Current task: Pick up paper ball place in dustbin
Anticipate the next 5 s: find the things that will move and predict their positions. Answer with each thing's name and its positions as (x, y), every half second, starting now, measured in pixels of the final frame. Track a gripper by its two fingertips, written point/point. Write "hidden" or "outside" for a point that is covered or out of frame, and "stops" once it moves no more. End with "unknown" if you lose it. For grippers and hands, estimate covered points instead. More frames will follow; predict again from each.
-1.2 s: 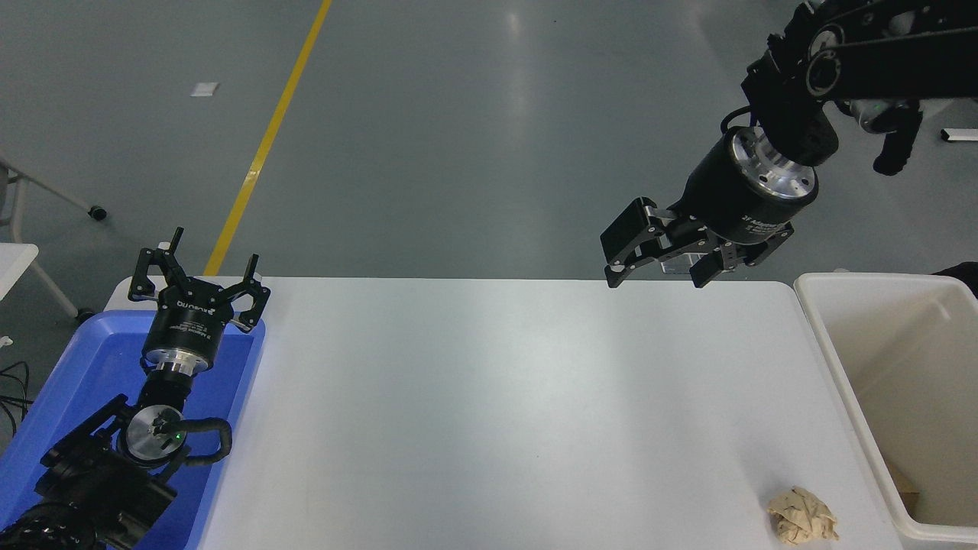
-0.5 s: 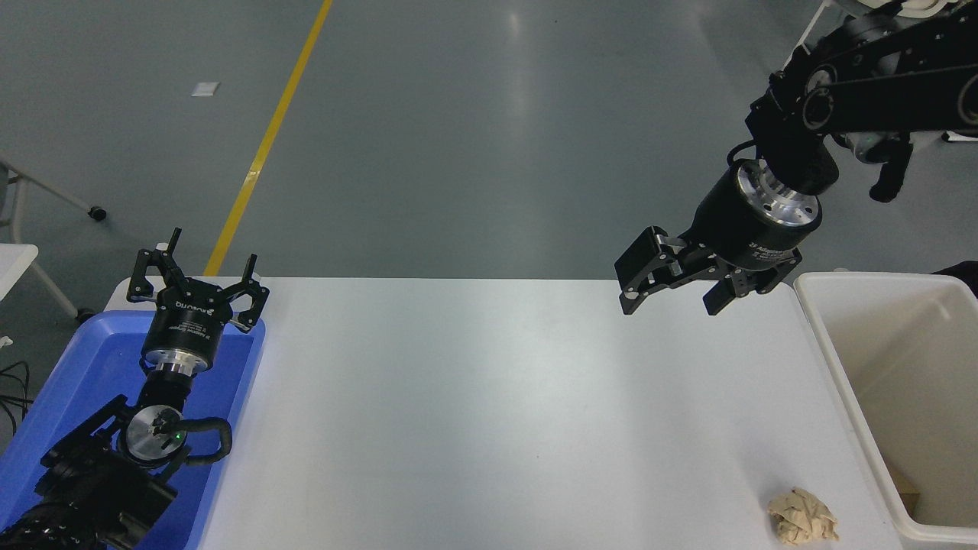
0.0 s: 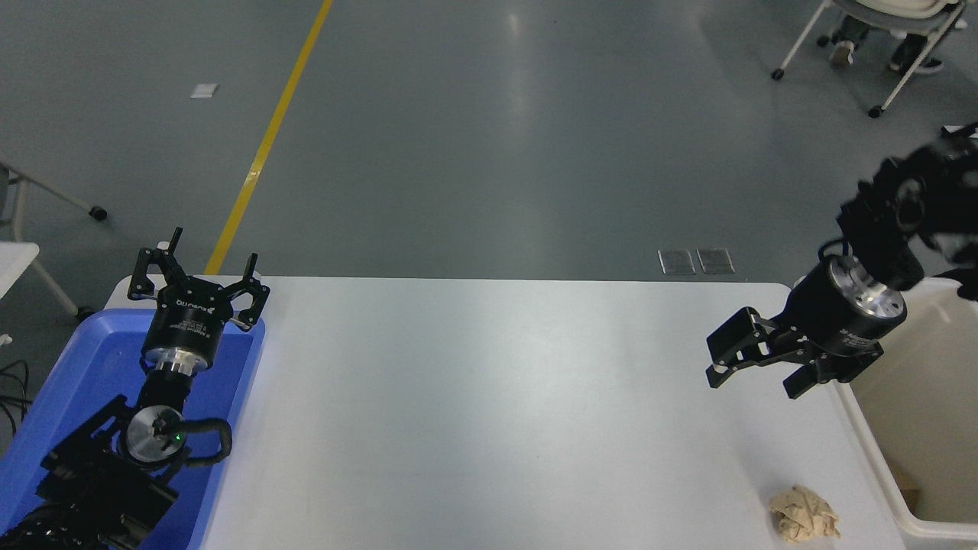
crumpled brown paper ball: (802, 516) (802, 516) (802, 516) (808, 501) (861, 425) (915, 315) (942, 256) hidden hidden (915, 412) (905, 422)
robot's right gripper: (726, 396)/(798, 408) (775, 486)/(840, 503) (785, 511)/(810, 516) (800, 512)/(800, 512) (857, 430)/(857, 430) (923, 319)/(923, 319) (951, 249)/(951, 249) outside outside (951, 398)/(951, 398) (873, 412)/(940, 441)

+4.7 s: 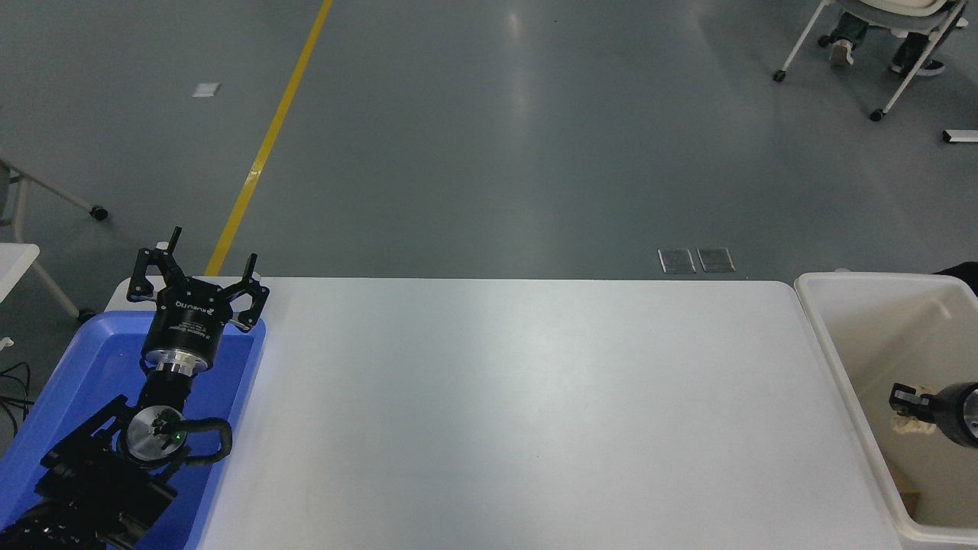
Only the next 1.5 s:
crumpled brown paper ball: (915, 412) (897, 428) hidden hidden
robot's right gripper: (914, 416)/(914, 416) (884, 411)/(951, 440) (916, 344)/outside (788, 296)/(863, 294)

